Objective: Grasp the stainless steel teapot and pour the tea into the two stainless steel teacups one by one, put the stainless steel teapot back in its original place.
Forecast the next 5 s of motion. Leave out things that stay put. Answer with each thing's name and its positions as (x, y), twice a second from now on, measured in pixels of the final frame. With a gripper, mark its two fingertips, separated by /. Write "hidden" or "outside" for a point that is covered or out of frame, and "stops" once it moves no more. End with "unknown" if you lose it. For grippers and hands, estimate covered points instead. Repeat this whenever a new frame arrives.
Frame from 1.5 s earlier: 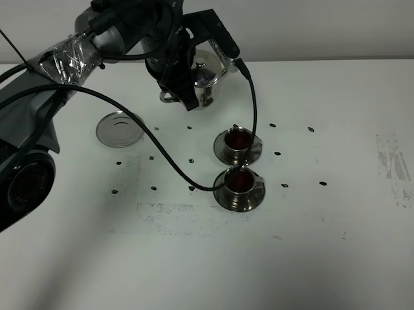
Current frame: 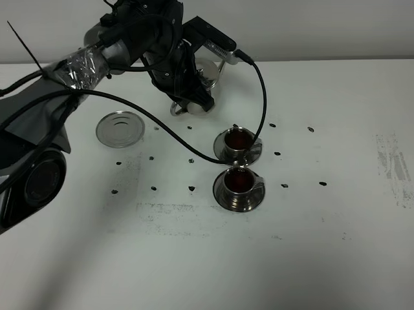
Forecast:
stainless steel teapot: (199, 88) (186, 88) (173, 89) (130, 95) (117, 106) (121, 114) stops
black robot gripper: (175, 101)/(186, 108) (159, 103)/(170, 110) (144, 104)/(154, 112) (104, 114)/(115, 120) (95, 124)/(107, 129) (101, 130)/(112, 134) stops

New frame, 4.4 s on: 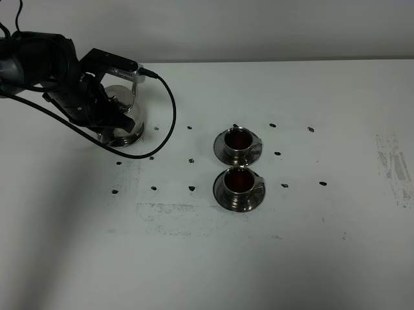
black robot gripper: (100, 130)/(111, 134) (100, 130)/(112, 134) (95, 126)/(116, 131) (91, 111)/(113, 116) (56, 83)/(80, 87) (13, 83)/(43, 89) outside outside outside outside outside

